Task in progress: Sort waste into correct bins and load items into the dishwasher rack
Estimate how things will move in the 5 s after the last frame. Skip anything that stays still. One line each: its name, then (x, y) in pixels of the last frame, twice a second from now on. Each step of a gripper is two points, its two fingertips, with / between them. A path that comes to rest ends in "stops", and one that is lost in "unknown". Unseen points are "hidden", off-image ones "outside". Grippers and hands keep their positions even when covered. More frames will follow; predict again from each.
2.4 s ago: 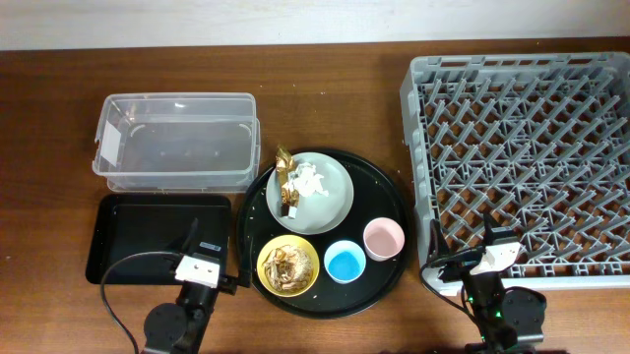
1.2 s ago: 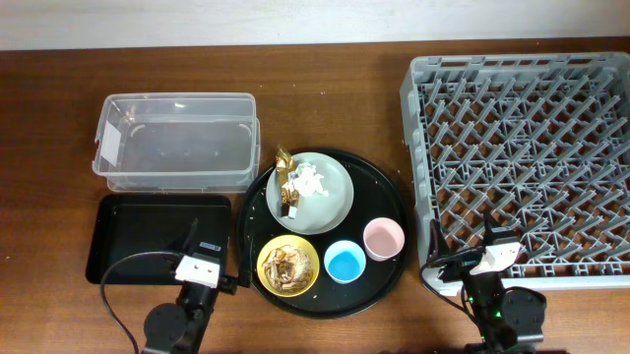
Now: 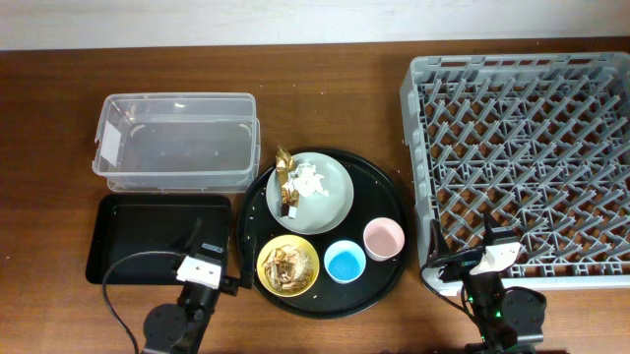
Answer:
blue cup: (345, 262) (345, 262) (345, 262) (341, 265) (325, 210) (364, 237) (403, 220) (436, 227) (456, 232) (456, 232) hidden
pink cup: (384, 239) (384, 239) (384, 239) (384, 239) (384, 239) (384, 239) (384, 239) (384, 239) (380, 230) (365, 197) (361, 205)
left gripper: (200, 219)/(254, 237) (212, 229)/(261, 248) (296, 237)/(293, 266) (336, 246)/(326, 265) (307, 198)/(302, 208) (336, 222)/(332, 233) (344, 227)/(341, 236) (363, 224)/(350, 242) (382, 215)/(367, 234) (354, 187)/(345, 198) (344, 180)/(338, 193)
right gripper: (434, 221)/(488, 213) (426, 250)/(475, 235) (431, 264)/(433, 233) (433, 269)/(422, 235) (415, 270)/(407, 234) (378, 265)/(391, 218) (402, 247)/(430, 208) (436, 247)/(452, 208) (463, 260)/(464, 223) (439, 266)/(438, 229) (382, 244)/(400, 197)

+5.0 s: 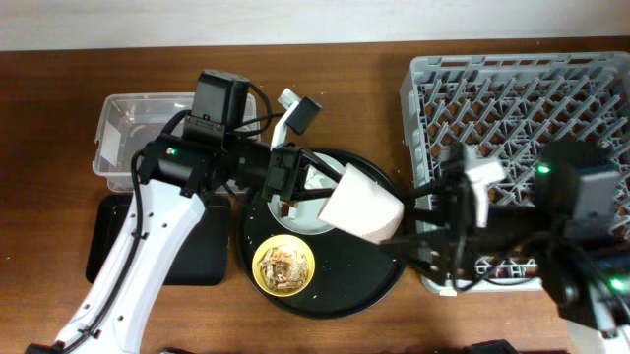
pink cup: (361, 205) (440, 205) (491, 218) stops
yellow bowl: (283, 265) (283, 265) (283, 265) (283, 265) (283, 265) (270, 257) (215, 232) (212, 229) (209, 225) (209, 226) (246, 237)
food scraps: (283, 267) (283, 267) (283, 267) (283, 267) (283, 267) hidden (213, 237) (206, 241) (198, 245) stops
crumpled white napkin: (307, 181) (307, 181) (307, 181) (307, 181) (308, 181) (311, 179) (321, 177) stops
gold wrapper: (286, 182) (286, 182) (286, 182) (286, 182) (287, 182) (291, 180) (299, 176) stops
left gripper: (344, 180)/(338, 193) (345, 178)/(343, 185) (327, 190)/(325, 197) (326, 195)/(324, 202) (286, 246)/(279, 262) (301, 258)/(293, 270) (241, 227)/(236, 236) (228, 219)/(223, 228) (214, 212)/(210, 219) (209, 213)/(207, 219) (261, 232)/(257, 243)
right gripper: (382, 244)/(400, 197) (431, 234)/(465, 194) (480, 224)/(488, 195) (476, 208)/(504, 202) (416, 233)/(414, 199) (411, 228)/(409, 194) (409, 228)/(407, 194) stops

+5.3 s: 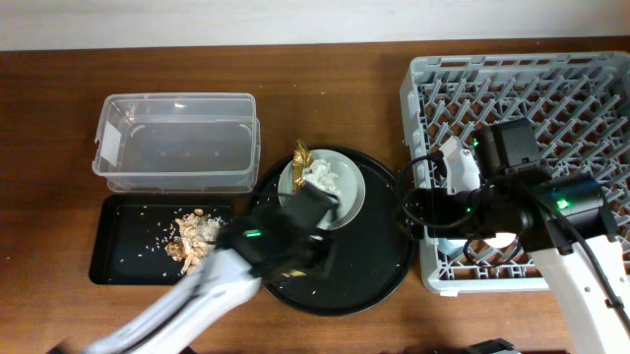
yellow bowl: (298, 250) (308, 258) (314, 263) (314, 263) (314, 263) (314, 263) (317, 264) (321, 266) (389, 199) (495, 110) (496, 139)
crumpled white napkin: (321, 177) hidden hidden hidden (234, 151) stops
left gripper: (331, 251)/(321, 267) (328, 204)/(317, 213) (324, 176)/(312, 180) (316, 178)/(305, 179) (308, 179)/(298, 177) (246, 157)/(237, 157) (222, 156)/(214, 167) (231, 174)/(227, 199) (236, 185)/(234, 218) stops
right gripper: (406, 228)/(404, 194) (406, 228)/(404, 194) (406, 228)/(404, 194) (406, 229)/(404, 194) (406, 230)/(404, 195) (406, 231)/(404, 196) (388, 241)/(390, 217) (359, 257)/(366, 250) (397, 199)/(408, 202) (498, 109)/(505, 107) (498, 133)/(497, 117)

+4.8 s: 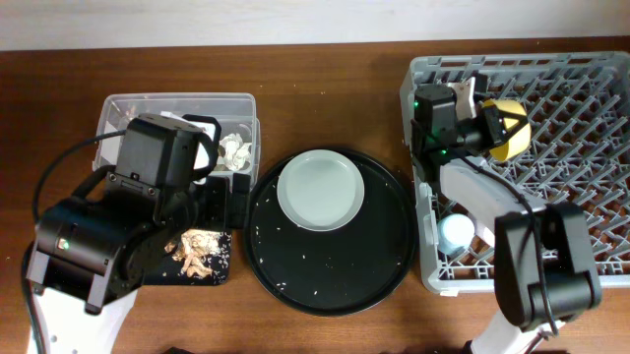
yellow bowl: (507, 130) (479, 152) stops
grey plate: (321, 190) (321, 190) (321, 190) (396, 141) (442, 136) (489, 131) (527, 128) stops
left gripper: (236, 185)/(234, 218) (236, 185)/(234, 218) (236, 185)/(234, 218) (236, 185)/(234, 218) (236, 185)/(234, 218) (236, 185)/(234, 218) (236, 185)/(234, 218) (236, 185)/(234, 218) (236, 185)/(234, 219) (235, 183)/(231, 224) (172, 196)/(221, 222)
right gripper: (524, 124)/(525, 117) (461, 148)/(457, 116) (350, 203)/(360, 209) (421, 165)/(429, 157) (406, 190)/(426, 176) (391, 214)/(422, 194) (388, 234)/(431, 210) (433, 234)/(492, 217) (427, 235)/(482, 221) (423, 229)/(476, 213) (421, 226)/(474, 209)

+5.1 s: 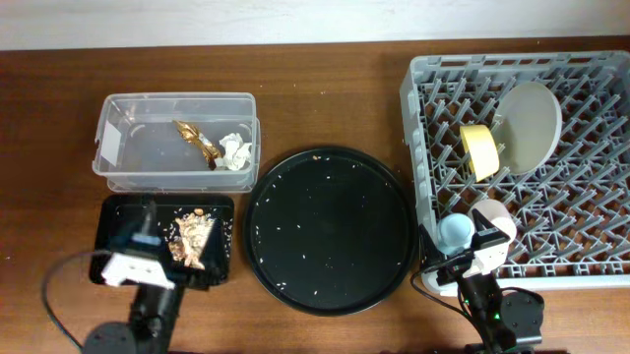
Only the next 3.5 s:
left gripper: (152, 201)/(218, 220) (187, 218)/(242, 234) stops

